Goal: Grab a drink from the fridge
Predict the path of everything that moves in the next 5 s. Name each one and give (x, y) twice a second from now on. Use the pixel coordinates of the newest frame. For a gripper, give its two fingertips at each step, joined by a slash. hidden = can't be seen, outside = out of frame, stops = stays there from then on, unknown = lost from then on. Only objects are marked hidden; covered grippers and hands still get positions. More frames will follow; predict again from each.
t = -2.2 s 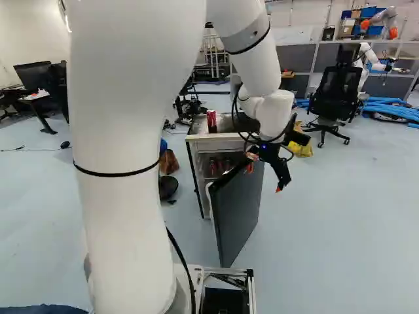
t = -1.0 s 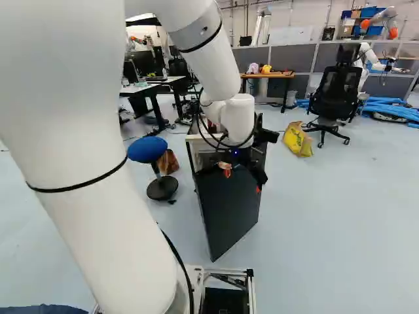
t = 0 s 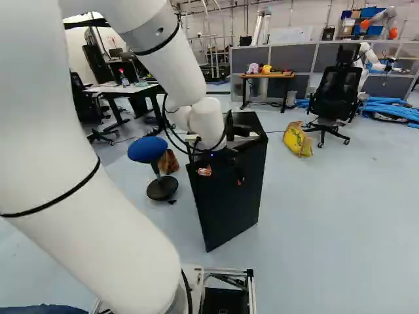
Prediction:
black mini fridge door: (228, 194) (228, 190) (227, 187) (227, 184) (227, 182) stops
black gripper with orange fingertips: (211, 171)/(239, 184) (206, 165)/(232, 176) (200, 159)/(225, 167) (198, 155)/(222, 161) (198, 151)/(222, 156) (198, 147)/(222, 151) (198, 148)/(221, 152) (197, 148)/(221, 153) (198, 147)/(221, 151) stops

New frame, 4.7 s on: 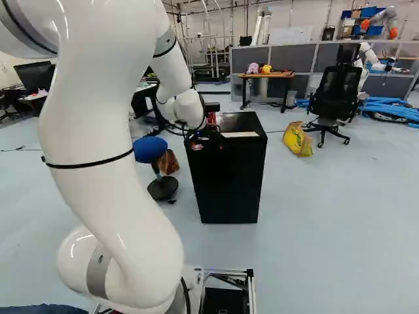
black gripper with orange fingertips: (198, 144)/(221, 148) (195, 146)/(219, 151) (191, 144)/(215, 149) (191, 136)/(215, 140) (192, 128)/(216, 131) (195, 121)/(219, 123) (198, 114)/(221, 116) (203, 114)/(225, 115) stops

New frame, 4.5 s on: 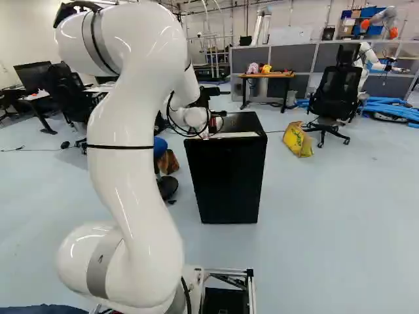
red soda can: (211, 119) (211, 119) (211, 119) (211, 119) (211, 118) (211, 117) (210, 113) (210, 112) (209, 113) (206, 116) (202, 122)
black gripper with orange fingertips: (204, 113)/(226, 114) (204, 114)/(225, 115) (204, 115)/(225, 116) (204, 116)/(224, 117) (205, 115)/(220, 116) (206, 114)/(217, 115) (205, 110)/(216, 111) (205, 110)/(216, 110) (203, 110)/(214, 111) (200, 113)/(212, 114) (196, 119)/(208, 120)

